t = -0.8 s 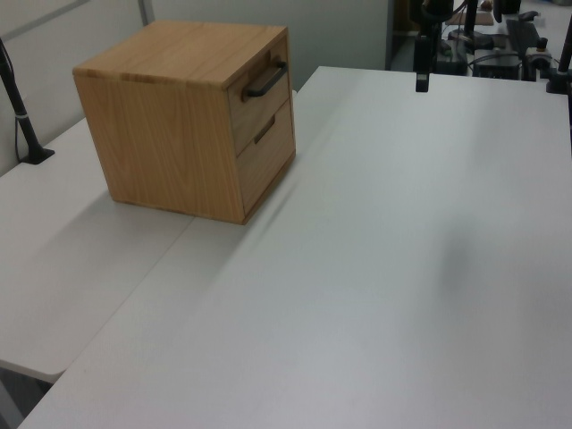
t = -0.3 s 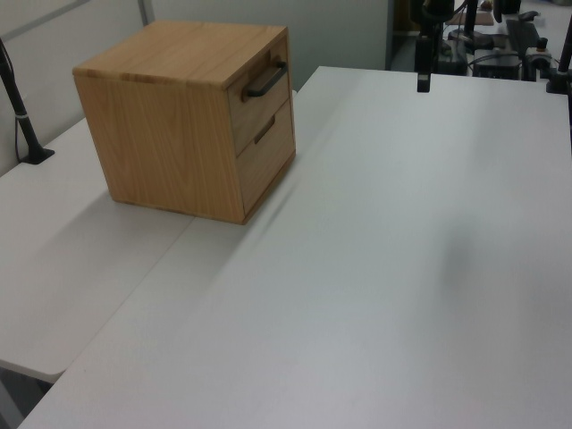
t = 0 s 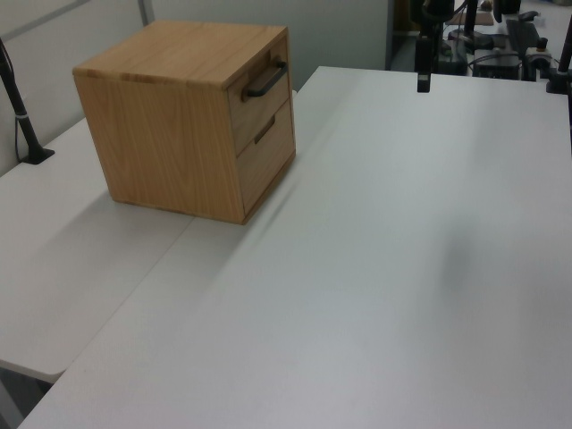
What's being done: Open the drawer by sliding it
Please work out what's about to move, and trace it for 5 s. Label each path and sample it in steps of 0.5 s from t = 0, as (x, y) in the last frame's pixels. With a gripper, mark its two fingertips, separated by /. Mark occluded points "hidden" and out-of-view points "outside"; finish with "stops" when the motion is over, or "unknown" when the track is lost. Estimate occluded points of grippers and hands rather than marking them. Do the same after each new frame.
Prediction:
gripper: (431, 74)/(424, 92) (431, 80)/(423, 98) (419, 98)/(402, 116) (420, 87)/(399, 103) (393, 94)/(360, 101) (360, 96)/(321, 88) (325, 94)/(291, 73) (303, 88)/(277, 59) (290, 92)/(269, 67) (276, 85)/(271, 79) (280, 90)/(270, 79)

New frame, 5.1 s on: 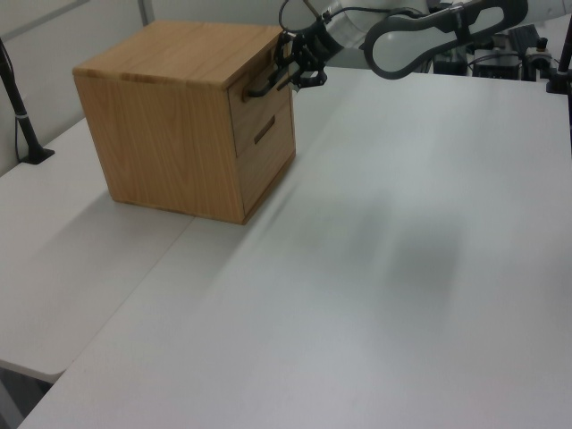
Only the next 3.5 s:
wooden drawer with black handle: (220, 90) (221, 90) (242, 93) (270, 97) (285, 98) stops
gripper: (278, 87)/(270, 79) (276, 85)/(271, 79) (301, 87)/(296, 82) (334, 90)/(329, 85) (348, 92)/(342, 87) (363, 89)/(344, 72) (388, 66)/(351, 42) (421, 56)/(382, 56)

